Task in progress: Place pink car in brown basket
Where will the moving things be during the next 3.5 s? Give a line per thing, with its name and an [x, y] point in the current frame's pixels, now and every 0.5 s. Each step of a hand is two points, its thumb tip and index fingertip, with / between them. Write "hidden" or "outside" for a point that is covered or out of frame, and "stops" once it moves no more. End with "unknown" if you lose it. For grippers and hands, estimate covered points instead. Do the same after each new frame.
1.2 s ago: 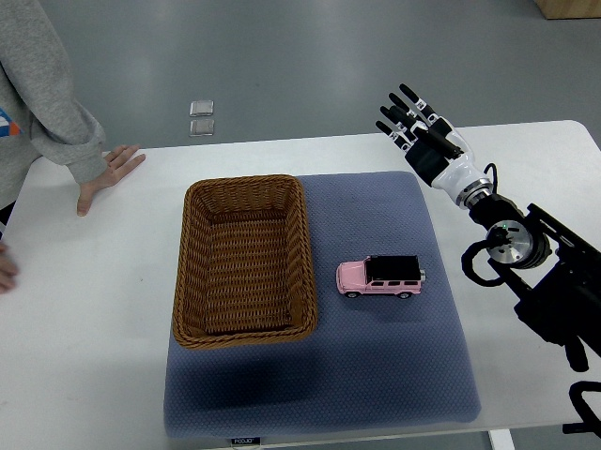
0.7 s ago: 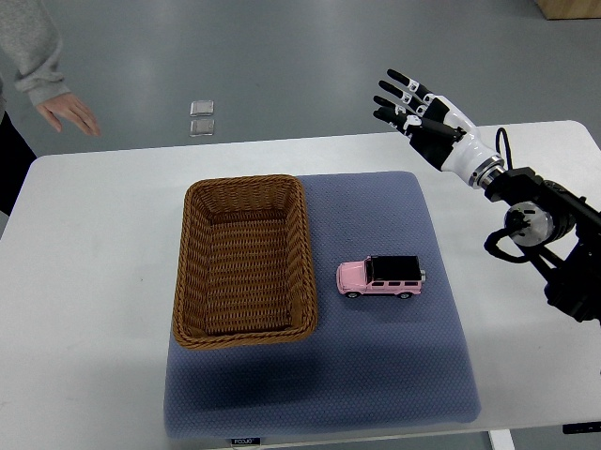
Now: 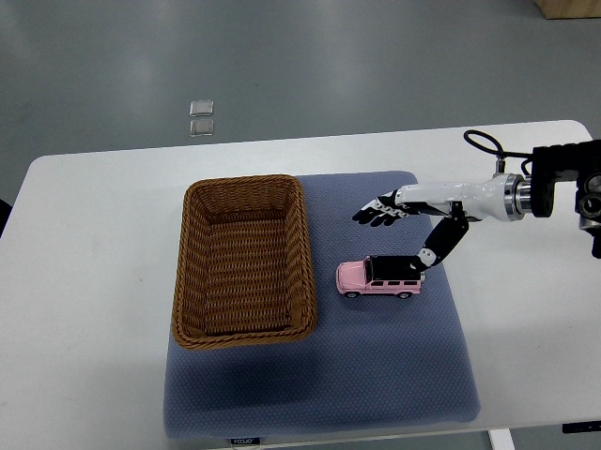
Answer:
pink toy car: [380, 277] [380, 276] [380, 276] [388, 257] [367, 221] [288, 223] [245, 253] [244, 262]
black and white robot hand: [418, 264]/[354, 218] [407, 274]/[355, 234] [397, 285]/[355, 250] [401, 272]/[365, 241] [382, 233]/[345, 202] [301, 234]/[266, 204] [258, 255]/[221, 218] [263, 249]/[220, 200]

